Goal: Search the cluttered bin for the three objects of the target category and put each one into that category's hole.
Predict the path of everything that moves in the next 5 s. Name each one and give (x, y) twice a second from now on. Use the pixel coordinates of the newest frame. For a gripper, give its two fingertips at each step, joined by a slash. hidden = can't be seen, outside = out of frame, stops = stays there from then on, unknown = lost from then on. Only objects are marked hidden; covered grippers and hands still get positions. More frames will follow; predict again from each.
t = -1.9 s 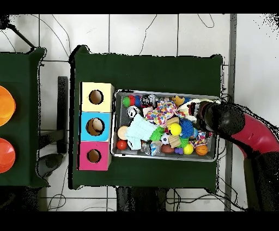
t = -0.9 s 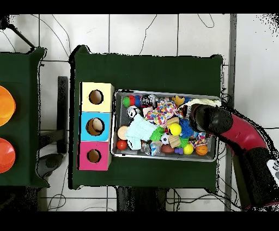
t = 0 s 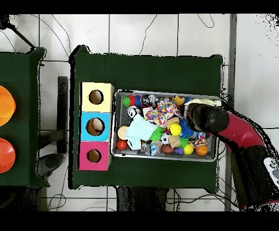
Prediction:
gripper: (183, 109)/(191, 109) (183, 109)/(191, 109) (179, 110)/(187, 111) (175, 111)/(183, 112) (176, 110)/(184, 111) (179, 110)/(186, 111) (179, 108)/(187, 108) (176, 110)/(184, 111) (176, 110)/(184, 111) (174, 104)/(182, 104) (173, 100)/(181, 100)

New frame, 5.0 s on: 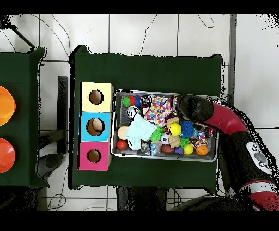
gripper: (173, 100)/(181, 100) (173, 100)/(181, 100) (175, 99)/(183, 100) (181, 100)/(189, 101) (181, 100)/(189, 101) (181, 99)/(189, 100) (181, 99)/(189, 100) (181, 99)/(189, 100) (181, 99)/(189, 100) (181, 99)/(189, 100) (185, 99)/(185, 99)

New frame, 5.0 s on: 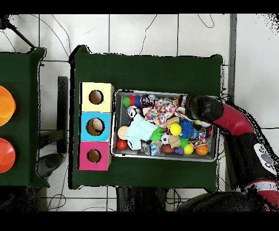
yellow rubber duck: (180, 102) (180, 102) (180, 102) (180, 102) (180, 102) (180, 102) (181, 102) (183, 102) (186, 99) (187, 97) (185, 96)
gripper: (185, 99)/(185, 99) (181, 98)/(188, 98) (181, 98)/(188, 98) (184, 98)/(184, 98) (184, 98)/(184, 98) (184, 98)/(184, 98) (187, 97)/(187, 97) (192, 97)/(192, 97) (198, 93)/(198, 93) (197, 91)/(197, 91) (194, 90)/(194, 90)

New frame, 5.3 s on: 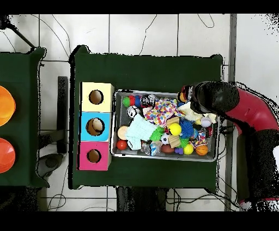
yellow rubber duck: (183, 97) (183, 97) (180, 98) (175, 98) (167, 98) (158, 98) (152, 98) hidden hidden hidden hidden
gripper: (192, 92)/(192, 92) (192, 92)/(192, 92) (188, 93)/(188, 93) (183, 94)/(183, 94) (176, 93)/(176, 93) (167, 92)/(167, 92) (155, 91)/(155, 91) (149, 90)/(149, 90) (150, 92)/(150, 92) (150, 95)/(150, 95) (149, 97)/(149, 97)

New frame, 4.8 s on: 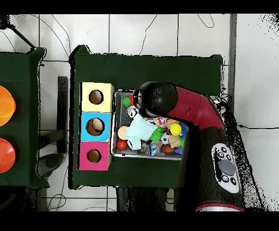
gripper: (149, 97)/(149, 97) (149, 97)/(149, 97) (150, 93)/(150, 93) (148, 91)/(148, 91) (150, 91)/(150, 91) (150, 91)/(150, 91) (150, 91)/(150, 91) (150, 91)/(150, 91) (148, 97)/(148, 97) (138, 110)/(138, 110) (123, 123)/(123, 123)

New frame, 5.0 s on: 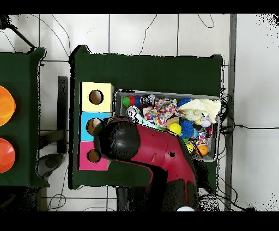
gripper: (124, 122)/(124, 122) (114, 131)/(114, 131) (117, 136)/(117, 136) (113, 138)/(113, 138) (112, 136)/(112, 136) (123, 138)/(123, 138) (140, 140)/(140, 140) (136, 141)/(136, 141) (116, 140)/(116, 140) (108, 135)/(108, 135) (108, 130)/(108, 130)

